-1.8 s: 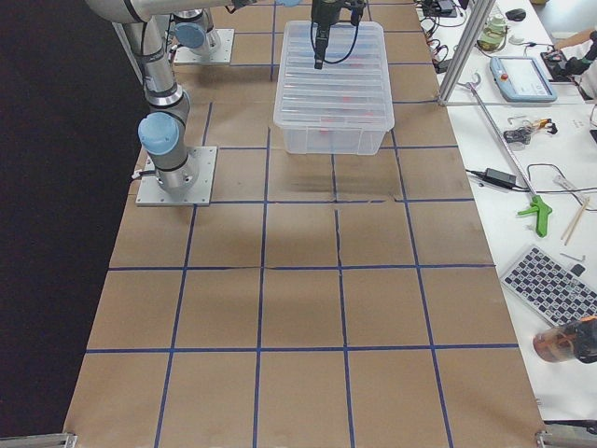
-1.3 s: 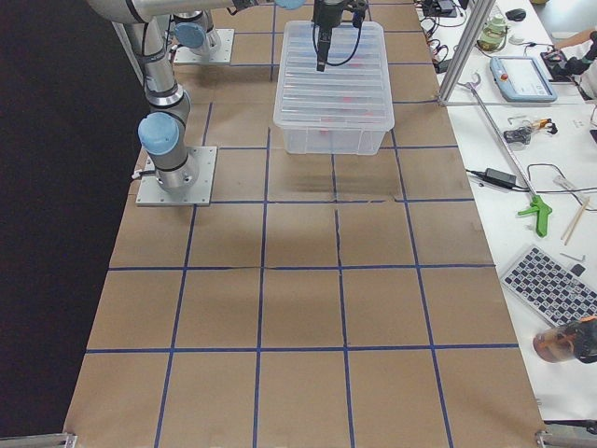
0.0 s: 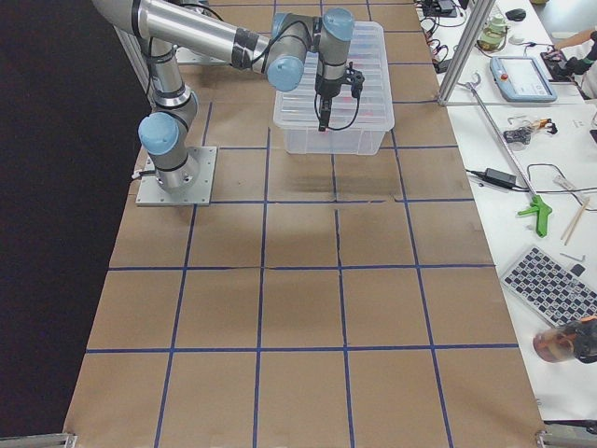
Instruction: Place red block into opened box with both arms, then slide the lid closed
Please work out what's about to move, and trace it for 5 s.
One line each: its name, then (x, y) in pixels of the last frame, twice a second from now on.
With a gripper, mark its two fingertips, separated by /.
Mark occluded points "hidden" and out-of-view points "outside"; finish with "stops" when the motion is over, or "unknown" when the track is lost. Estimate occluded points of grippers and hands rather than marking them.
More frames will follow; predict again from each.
clear plastic lid: (334, 75) (334, 75) (334, 77) (335, 80) (335, 83) (335, 92) (334, 100) (334, 106) (334, 110) (334, 114) (334, 116)
robot's left gripper: outside outside outside (341, 3)/(322, 7) (344, 15)/(325, 16) (340, 26)/(322, 26) (338, 37)/(321, 36) (338, 37)/(325, 36) (339, 25)/(332, 25) (344, 6)/(336, 5) (343, 17)/(335, 17)
robot's right gripper: (322, 110)/(321, 129) (324, 119)/(324, 139) (320, 123)/(320, 142) (319, 127)/(320, 146) (320, 135)/(322, 155) (321, 146)/(324, 167) (319, 155)/(322, 177) (318, 162)/(322, 184) (316, 170)/(319, 192) (316, 172)/(319, 195) (326, 157)/(328, 180)

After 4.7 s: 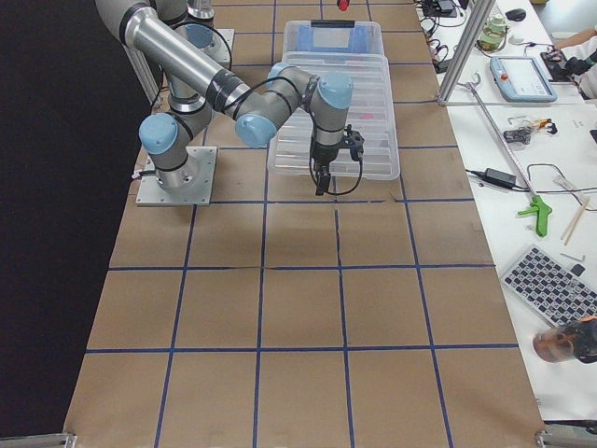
robot's left gripper: (345, 6)/(337, 6) (341, 24)/(333, 24) (333, 48)/(326, 48) (330, 64)/(323, 64) (333, 66)/(320, 67) (339, 51)/(319, 53) (331, 16)/(311, 17) outside outside outside outside
robot's right gripper: (318, 170)/(320, 193) (330, 144)/(331, 167) (334, 93)/(332, 114) (328, 64)/(326, 83) (324, 57)/(322, 76) (322, 55)/(321, 74) (323, 56)/(322, 75) (327, 67)/(327, 87) (331, 97)/(333, 119) (333, 137)/(334, 160) (326, 169)/(325, 193)

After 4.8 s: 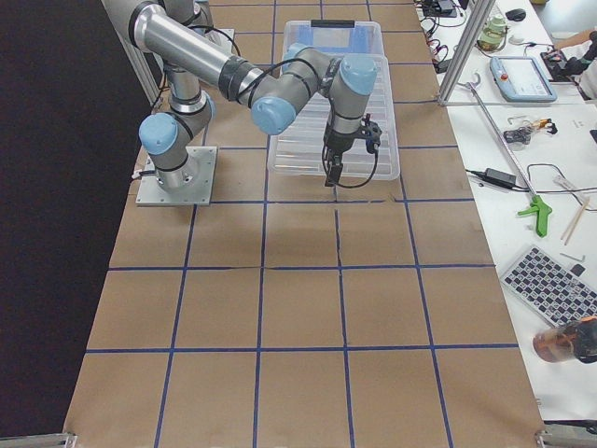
clear plastic lid: (334, 116) (334, 116) (334, 116) (334, 114) (334, 111) (334, 106) (335, 101) (335, 94) (334, 86) (334, 79) (334, 78)
robot's right gripper: (328, 160)/(329, 184) (322, 180)/(319, 204) (318, 181)/(316, 205) (317, 178)/(314, 202) (315, 174)/(313, 198) (317, 165)/(316, 189) (317, 158)/(317, 182) (318, 148)/(319, 171) (318, 139)/(319, 161) (316, 132)/(317, 154) (315, 129)/(315, 152)

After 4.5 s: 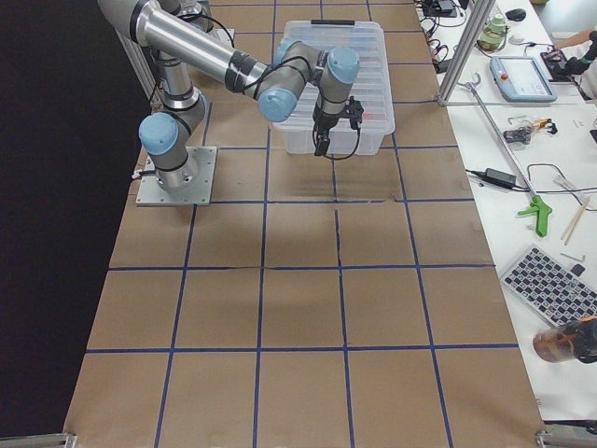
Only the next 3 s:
robot's right gripper: (316, 132)/(317, 154) (315, 129)/(315, 152) (316, 125)/(317, 147) (328, 110)/(330, 133) (332, 71)/(331, 92) (328, 53)/(326, 72) (327, 53)/(325, 71)

